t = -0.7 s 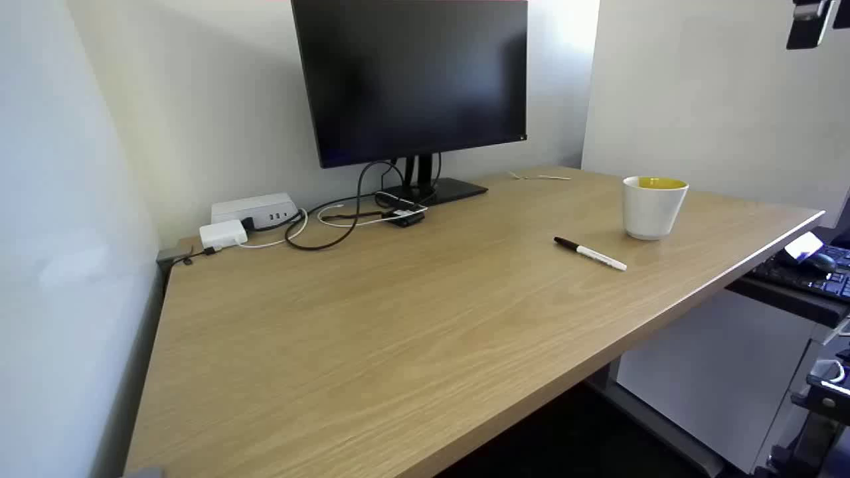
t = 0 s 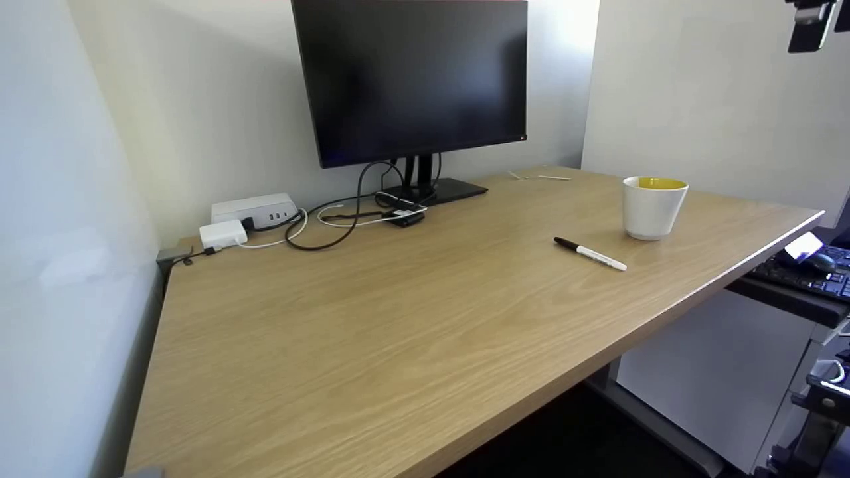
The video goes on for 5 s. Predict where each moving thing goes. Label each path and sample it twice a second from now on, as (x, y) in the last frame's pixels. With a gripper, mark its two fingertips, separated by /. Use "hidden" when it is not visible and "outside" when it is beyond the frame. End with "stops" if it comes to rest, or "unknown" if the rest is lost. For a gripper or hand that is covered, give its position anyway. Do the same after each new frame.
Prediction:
white cup with yellow interior: (653, 207) (653, 207) (653, 207) (653, 207) (653, 207) (653, 207) (653, 207) (654, 207) (655, 208) (639, 197) (615, 171)
gripper: (843, 25)/(806, 44) (838, 22)/(800, 41) (786, 53)/(753, 68) (740, 99)/(707, 112) (697, 132)/(664, 145) (671, 167)/(640, 180) (666, 183)/(636, 195) (658, 200)/(634, 209) (647, 208)/(639, 211) (626, 189)/(622, 190) (603, 157)/(599, 158)

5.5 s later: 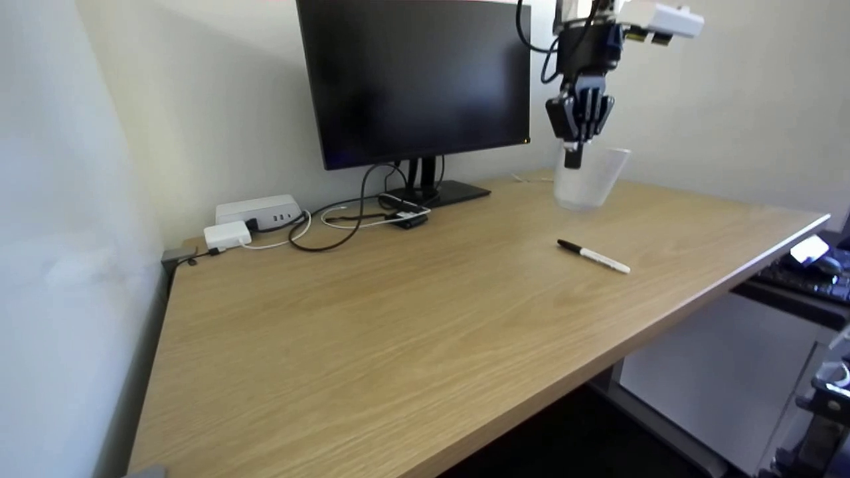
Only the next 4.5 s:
white cup with yellow interior: (588, 177) (549, 177) (512, 193) (495, 210) (495, 224) (496, 234) stops
gripper: (573, 162)/(570, 163) (534, 165)/(531, 166) (494, 190)/(491, 192) (479, 205)/(476, 207) (483, 229)/(480, 232) (482, 235)/(480, 238) (488, 222)/(477, 235) (486, 174)/(462, 198) (517, 101)/(486, 119) (601, 49)/(563, 58)

